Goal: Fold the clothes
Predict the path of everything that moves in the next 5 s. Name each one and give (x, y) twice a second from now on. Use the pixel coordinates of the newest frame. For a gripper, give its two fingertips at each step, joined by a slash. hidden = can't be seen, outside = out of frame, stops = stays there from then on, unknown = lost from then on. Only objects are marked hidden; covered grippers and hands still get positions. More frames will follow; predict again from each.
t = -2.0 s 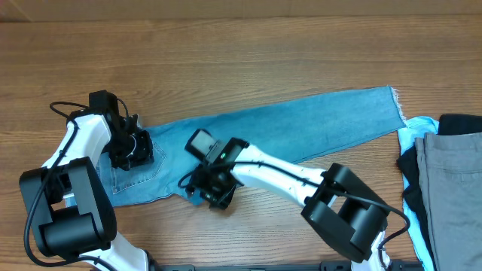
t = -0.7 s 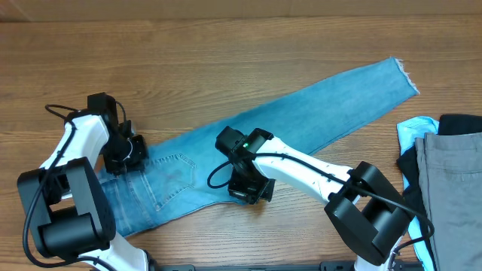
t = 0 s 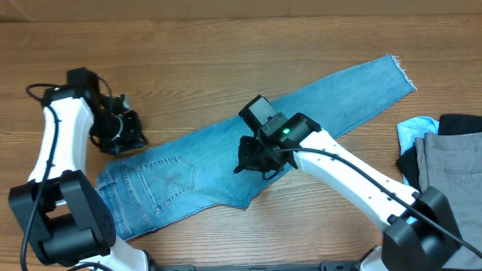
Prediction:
blue denim jeans: (233, 155) (230, 153) (227, 151) (225, 147) (222, 136) (221, 131) (223, 132) (222, 135) (218, 140) (215, 145) (215, 145)
robot's left gripper: (145, 144)/(148, 143) (169, 187)/(172, 186) (125, 158)/(132, 155) (119, 180)/(119, 180) (112, 137)/(115, 136) (113, 144)/(122, 138) (112, 138)/(121, 134) (98, 169)/(98, 168) (79, 188)/(80, 187) (113, 131)/(114, 130) (123, 158)/(124, 157)
robot's right gripper: (245, 164)/(246, 164) (260, 195)/(260, 195) (249, 181)/(251, 181) (244, 163)/(249, 164) (239, 153)/(244, 154) (197, 147)/(199, 147) (205, 164)/(207, 165) (207, 167)/(209, 168) (209, 173)/(211, 174) (200, 146)/(200, 146) (220, 160)/(220, 160)

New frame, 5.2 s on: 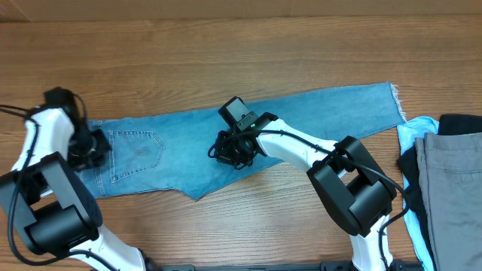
blue denim jeans: (215, 145) (215, 145) (215, 145) (198, 129) (188, 120) (188, 120) (189, 120) (203, 122) (215, 120) (187, 120) (184, 121)
robot's left gripper: (99, 165)/(100, 164) (134, 121)/(135, 120) (135, 165)/(135, 165) (98, 113)/(102, 109) (72, 81)/(81, 75) (85, 70)/(123, 59) (58, 76)/(109, 65) stops
robot's right gripper: (221, 160)/(221, 160) (233, 153)/(237, 154) (294, 125)/(296, 126) (293, 118)/(299, 122) (378, 100)/(399, 123) (361, 117)/(377, 135) (350, 122)/(357, 128) (369, 129)/(369, 129) (360, 99)/(360, 99) (273, 96)/(274, 96) (238, 114)/(239, 114)

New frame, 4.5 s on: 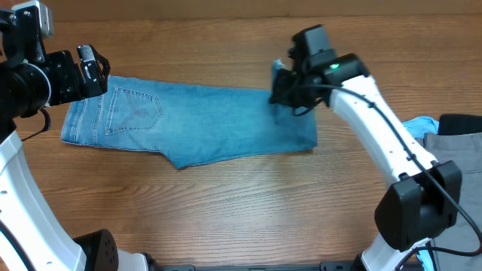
robot's right gripper: (273, 96)/(274, 96) (238, 114)/(239, 114) (232, 111)/(247, 116) (279, 133)/(281, 134) (279, 120)/(291, 123) (296, 127)/(298, 128) (297, 119)/(299, 119) (291, 106)/(292, 107) (304, 93)/(315, 99) (309, 117)/(326, 124) (286, 124)/(293, 127)

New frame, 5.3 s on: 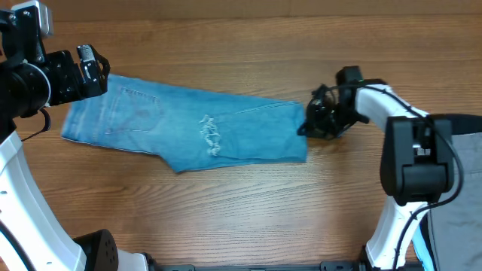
blue denim jeans: (180, 124) (258, 114) (245, 116) (239, 117) (238, 118) (233, 118) (230, 119) (231, 120) stops
robot's right gripper: (304, 133)/(304, 133) (369, 92)/(369, 92) (282, 89)/(283, 89) (239, 104)/(246, 106) (266, 100)/(269, 101) (248, 133)/(248, 133) (281, 103)/(282, 103) (292, 146)/(293, 146) (273, 89)/(277, 90) (245, 106)/(245, 106) (302, 120)/(302, 120)

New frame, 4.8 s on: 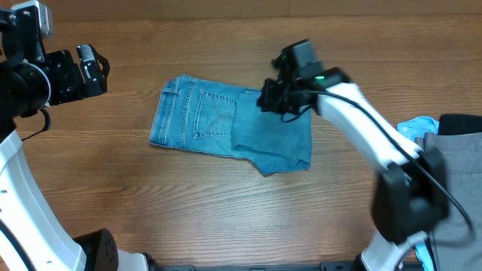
blue denim jeans: (234, 123) (234, 123) (234, 123) (234, 123) (234, 123) (237, 124) (232, 121) (194, 100) (190, 97) stops
robot's left gripper: (58, 77)/(109, 65) (58, 77)/(109, 65) (58, 77)/(109, 65) (89, 78)/(129, 63) (141, 110)/(164, 98) (164, 119)/(179, 113) (170, 123)/(171, 123) (150, 79)/(152, 79) (199, 93)/(205, 92) (181, 79)/(214, 67) (151, 82)/(170, 79)
robot's right gripper: (258, 104)/(258, 104) (303, 156)/(303, 156) (302, 144)/(311, 147) (295, 126)/(327, 135) (295, 133)/(327, 142) (295, 134)/(327, 144) (295, 136)/(327, 146) (295, 138)/(328, 148) (296, 139)/(328, 150) (297, 147)/(330, 158) (276, 106)/(303, 109)

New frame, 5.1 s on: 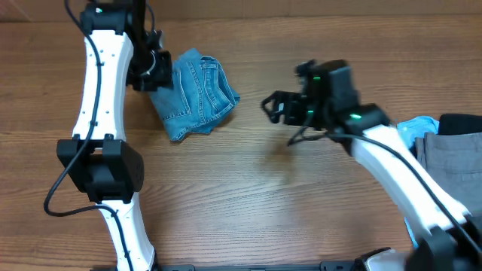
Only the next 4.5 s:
blue denim jeans: (193, 95) (193, 95) (191, 98) (192, 100) (202, 119) (205, 125) (205, 126) (207, 124) (218, 116) (218, 116)
robot's left gripper: (159, 91)/(173, 89) (177, 106)/(191, 104) (173, 114)/(193, 112) (194, 82)/(200, 81) (221, 128)/(221, 128) (188, 102)/(215, 108) (169, 112)/(199, 117) (173, 115)/(201, 120) (184, 142)/(206, 145) (186, 147)/(208, 151)
robot's right gripper: (260, 107)/(285, 109) (246, 131)/(269, 133) (244, 126)/(268, 126) (268, 128)/(292, 134) (272, 129)/(296, 134) (257, 100)/(278, 99) (235, 114)/(247, 112) (241, 99)/(242, 99) (255, 100)/(269, 101) (237, 140)/(245, 140)

